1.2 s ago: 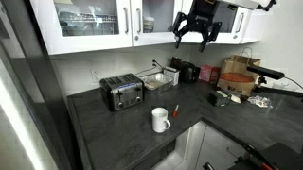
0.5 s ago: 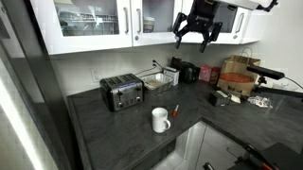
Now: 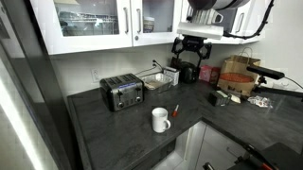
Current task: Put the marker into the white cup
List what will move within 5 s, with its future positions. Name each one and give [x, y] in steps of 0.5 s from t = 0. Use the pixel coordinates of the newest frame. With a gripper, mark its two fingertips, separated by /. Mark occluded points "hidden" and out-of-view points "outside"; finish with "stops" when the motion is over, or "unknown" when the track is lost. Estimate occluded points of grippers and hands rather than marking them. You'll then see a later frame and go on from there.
gripper: [197, 65]/[177, 61] [191, 85]/[176, 80] [182, 97]/[169, 93] [182, 103]/[170, 99] [185, 108]/[173, 105] [183, 106]/[172, 103] [183, 107]/[171, 104] [183, 108]/[171, 105] [182, 107]/[171, 104] [183, 107]/[174, 105] [178, 107]/[175, 106]

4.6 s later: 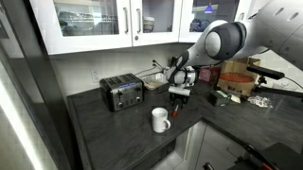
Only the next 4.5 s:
marker with red cap: [176, 111] [175, 109] [174, 106] [173, 101] [172, 99] [170, 98] [166, 98] [163, 101] [161, 109] [159, 116]
gripper: [182, 107]/[174, 105] [178, 107]/[176, 106] [176, 100]/[174, 100] [177, 95]/[175, 95] [175, 92]/[173, 92] [174, 90]/[172, 90] [170, 89]/[167, 89] [166, 91]/[163, 91] [164, 96]/[161, 96] [162, 101]/[156, 101]

